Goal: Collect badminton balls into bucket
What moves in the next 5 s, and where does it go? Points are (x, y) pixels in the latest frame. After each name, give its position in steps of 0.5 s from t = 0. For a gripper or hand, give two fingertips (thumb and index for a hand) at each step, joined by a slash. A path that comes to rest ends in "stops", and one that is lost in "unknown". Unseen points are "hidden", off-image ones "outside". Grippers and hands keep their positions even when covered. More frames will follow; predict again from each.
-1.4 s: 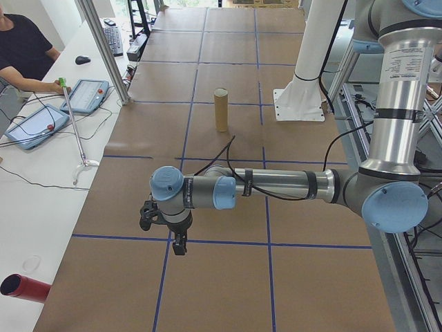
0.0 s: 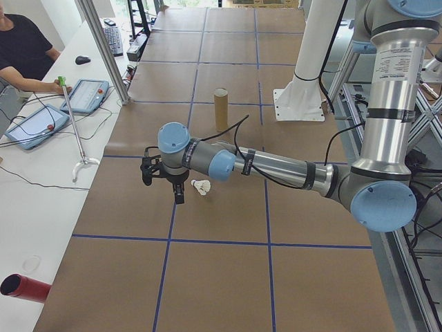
white shuttlecock: (201, 187) (201, 187) (201, 187) (201, 187) (201, 187) (201, 187) (201, 187) hidden hidden hidden (213, 158)
black robot gripper: (180, 203)/(180, 196) (190, 198)/(190, 190) (200, 192)/(201, 183) (207, 189)/(207, 178) (203, 191)/(203, 180) (202, 190)/(202, 182) (201, 189)/(202, 184) (202, 187)/(203, 182) (203, 184)/(204, 180) (207, 174)/(208, 170) (213, 159)/(213, 155)

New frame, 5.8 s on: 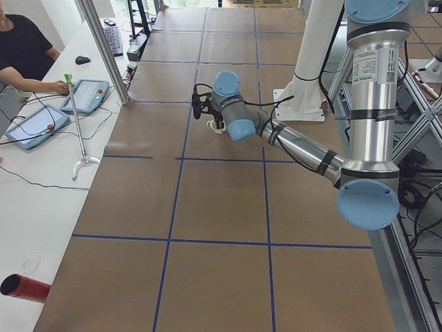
white shuttlecock: (216, 127) (212, 106) (208, 85) (203, 70) (201, 71) (211, 75) (219, 79) (219, 83) (220, 87) (220, 89) (220, 91)
black robot gripper: (220, 128)/(220, 124) (214, 107)/(215, 103) (209, 85)/(210, 82) (204, 70)/(206, 67) (204, 72)/(206, 69) (214, 76)/(217, 74) (222, 79)/(225, 78) (223, 80)/(226, 79) (223, 81)/(227, 81) (222, 80)/(229, 80) (214, 80)/(227, 79)

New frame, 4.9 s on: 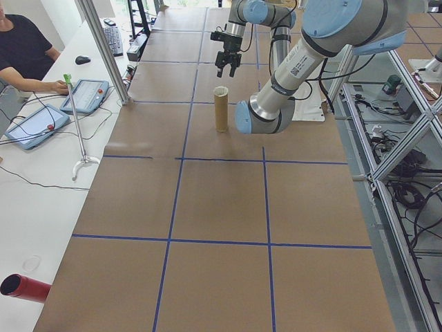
black robot gripper: (219, 77)/(231, 77) (197, 94)/(210, 90) (175, 111)/(189, 103) (159, 136)/(173, 125) (162, 180)/(172, 173) (164, 225)/(170, 221) (170, 245)/(174, 241) (174, 250)/(176, 246) stops
person's hand: (68, 84)/(73, 87) (64, 79)/(72, 87) (61, 74)/(71, 87) (59, 70)/(70, 87) (61, 72)/(70, 88) (62, 74)/(69, 88) (62, 76)/(69, 88) (62, 77)/(69, 89) (61, 78)/(68, 88) (60, 79)/(66, 88) (59, 81)/(64, 87)

